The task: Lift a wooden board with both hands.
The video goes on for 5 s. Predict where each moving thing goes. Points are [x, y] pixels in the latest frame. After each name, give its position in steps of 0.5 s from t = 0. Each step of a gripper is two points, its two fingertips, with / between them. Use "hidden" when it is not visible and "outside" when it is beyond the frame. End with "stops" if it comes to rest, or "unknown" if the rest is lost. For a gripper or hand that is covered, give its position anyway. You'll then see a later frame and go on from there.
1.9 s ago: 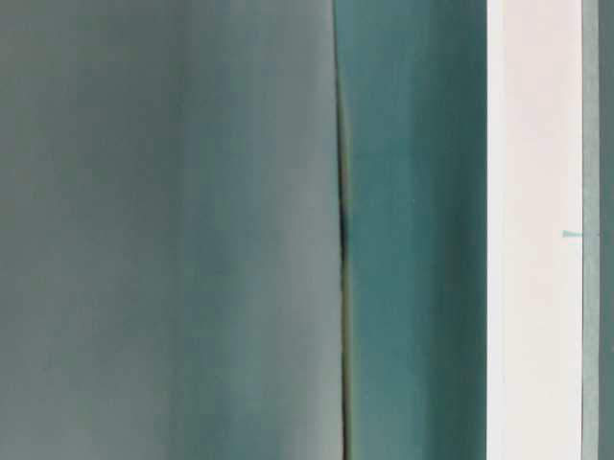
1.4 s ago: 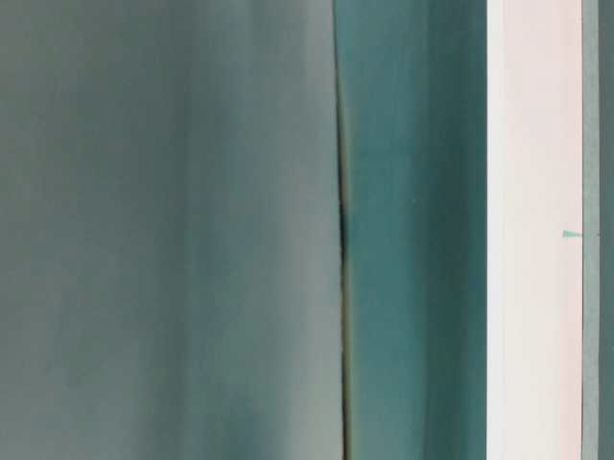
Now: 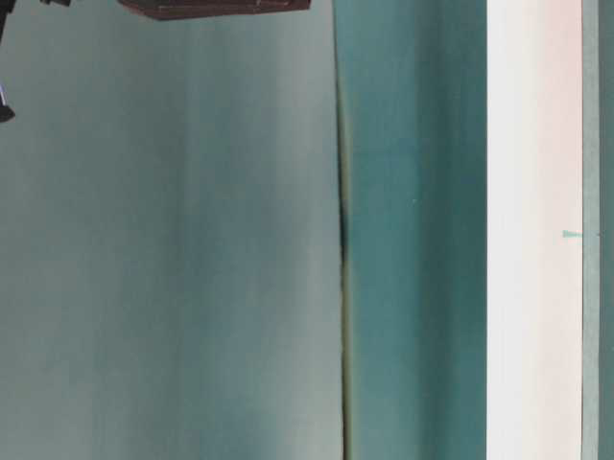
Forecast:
white wooden board: [534, 233] [534, 233] [534, 233] [534, 233] [534, 233] [534, 233] [534, 233] [533, 233] [528, 232] [487, 231] [356, 238]
right gripper: [310, 3]/[321, 0] [327, 3]/[349, 0] [385, 8]/[422, 0] [444, 3]/[489, 0] [486, 2]/[538, 0] [519, 4]/[572, 0] [530, 6]/[575, 0] [551, 1]/[569, 0] [551, 1]/[563, 0] [511, 0]/[522, 0] [380, 1]/[392, 0]

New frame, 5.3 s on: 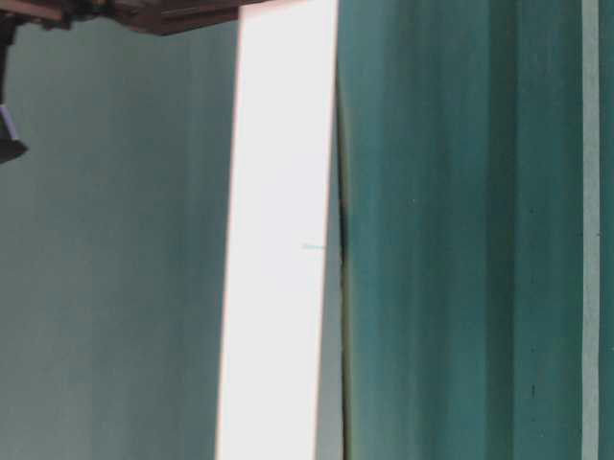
white wooden board: [276, 241] [154, 240] [82, 239] hidden hidden hidden hidden [193, 249] [348, 242] [419, 236] [476, 231]
right gripper: [300, 2]/[312, 0] [172, 1]/[184, 0] [95, 0]/[107, 0] outside outside outside outside [201, 5]/[213, 1] [365, 8]/[377, 1] [435, 8]/[446, 0] [492, 4]/[504, 0]

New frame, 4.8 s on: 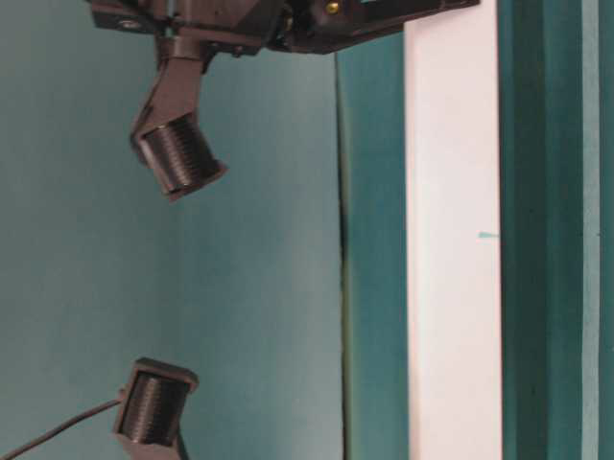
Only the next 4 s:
white wooden board: [454, 234] [492, 230] [513, 231] [531, 231] stops
right gripper: [469, 9]/[480, 0] [508, 3]/[520, 0] [528, 2]/[539, 0] [544, 1]/[555, 0] [543, 3]/[557, 0] [531, 19]/[568, 0] [514, 23]/[562, 1] [430, 31]/[483, 5] [276, 35]/[291, 11]

